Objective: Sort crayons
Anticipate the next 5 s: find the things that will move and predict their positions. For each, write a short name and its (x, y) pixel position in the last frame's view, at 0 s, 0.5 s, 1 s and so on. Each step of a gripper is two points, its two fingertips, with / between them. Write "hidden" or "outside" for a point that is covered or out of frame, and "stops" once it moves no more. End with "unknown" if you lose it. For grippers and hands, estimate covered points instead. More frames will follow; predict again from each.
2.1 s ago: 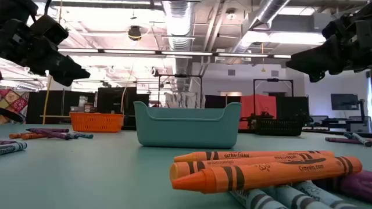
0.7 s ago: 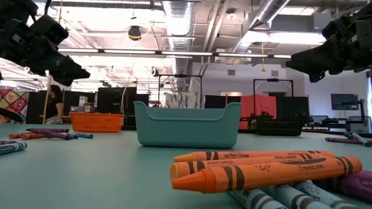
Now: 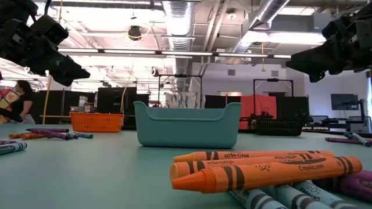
robot's right gripper: (292, 59)/(287, 65) (292, 59)/(287, 65) (292, 59)/(287, 65) (292, 59)/(287, 65) (291, 30)/(287, 39) (282, 5)/(276, 13) (303, 74)/(292, 76) (369, 113)/(345, 113) outside/(367, 135) outside outside

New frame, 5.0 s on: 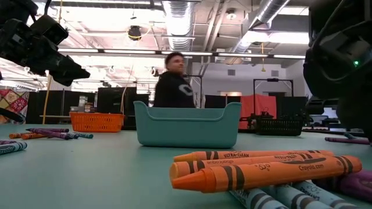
light blue crayon: hidden (366, 126) (247, 69) (192, 52) (194, 93) hidden hidden hidden hidden hidden hidden
purple crayon: (349, 140) (347, 141) (345, 141) (345, 141) (345, 141) (345, 141) (345, 141) (345, 141) (340, 139) (329, 135) (283, 107)
robot's right gripper: outside (370, 128)/(370, 128) (240, 66)/(240, 66) (190, 54)/(190, 54) (191, 97)/(190, 98) (231, 73)/(227, 76) (306, 122)/(309, 120) (326, 133)/(330, 130) (331, 147)/(335, 146) (321, 139)/(321, 139) (267, 102)/(267, 102)

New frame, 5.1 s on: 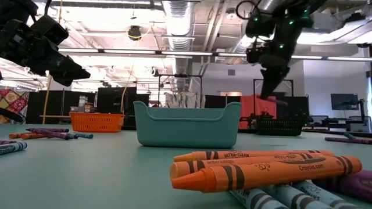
robot's left gripper: (88, 76)/(80, 70) (88, 76)/(80, 70) (88, 76)/(80, 70) (88, 76)/(80, 70) (88, 76)/(80, 70) (88, 76)/(80, 70) (88, 75)/(80, 70) (89, 73)/(82, 66) (94, 68)/(90, 60) stops
robot's right gripper: (262, 98)/(262, 98) (273, 110)/(273, 110) (272, 119)/(273, 118) (271, 92)/(272, 92) (291, 75)/(289, 78) (327, 63)/(324, 69) outside/(356, 72) outside outside outside outside

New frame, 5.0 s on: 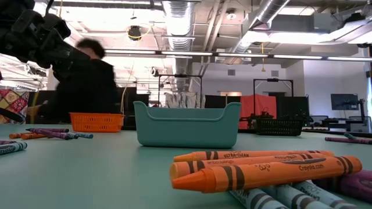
orange crayon: hidden hidden (313, 54) (233, 17) (228, 12) (224, 7) (201, 17) (150, 48) (128, 67) (106, 81) hidden
robot's left gripper: (94, 67)/(89, 59) (98, 54)/(92, 46) (117, 31)/(109, 20) (170, 14)/(165, 2) outside outside (216, 5)/(216, 5) (156, 51)/(156, 51) (134, 70)/(134, 70) (111, 84)/(111, 84) (106, 102)/(106, 102)
robot's right gripper: outside outside (323, 69)/(323, 69) (243, 38)/(243, 38) (224, 22)/(224, 22) (226, 17)/(226, 17) (240, 34)/(240, 36) (270, 51)/(269, 53) (285, 41)/(282, 45) (306, 27)/(299, 35) (307, 26)/(300, 34)

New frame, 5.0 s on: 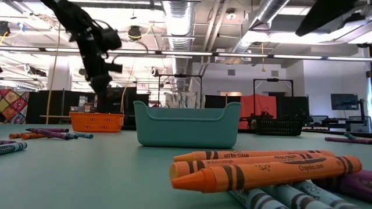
robot's left gripper: (106, 102)/(106, 102) (100, 119)/(100, 120) (99, 119)/(99, 121) (97, 119)/(98, 121) (99, 114)/(99, 116) (109, 85)/(110, 86) (126, 63)/(125, 60) (146, 15)/(142, 10) outside (163, 5)/(160, 0) (145, 35)/(139, 32)
robot's right gripper: (307, 26)/(300, 34) (309, 46)/(301, 49) (297, 50)/(292, 52) (297, 49)/(292, 52) (298, 50)/(293, 52) (300, 53)/(296, 55) (337, 88)/(328, 86) (324, 73)/(318, 71) (333, 66)/(324, 66) (317, 71)/(312, 69) (289, 87)/(289, 82)

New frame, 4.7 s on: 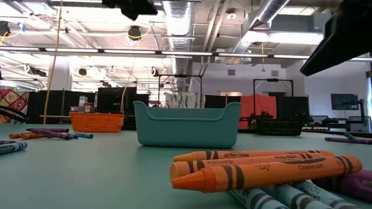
teal crayon: (352, 138) (352, 138) (352, 138) (352, 138) (352, 138) (352, 138) (358, 138) (359, 131) (326, 100) (280, 54) (235, 19)
robot's left gripper: (157, 14)/(153, 10) (146, 47)/(140, 45) (145, 82)/(138, 81) (156, 78)/(149, 76) (163, 71)/(157, 70) (163, 70)/(156, 68) (163, 70)/(155, 69) (162, 70)/(155, 69) (161, 72)/(154, 70) (157, 77)/(150, 77) (181, 14)/(173, 7)
robot's right gripper: (305, 74)/(302, 72) (301, 100)/(302, 94) (333, 101)/(327, 95) outside/(359, 115) (368, 126)/(355, 120) (354, 133)/(343, 127) (362, 142)/(352, 137) (348, 133)/(348, 132) (315, 101)/(315, 101) (266, 42)/(266, 42) outside

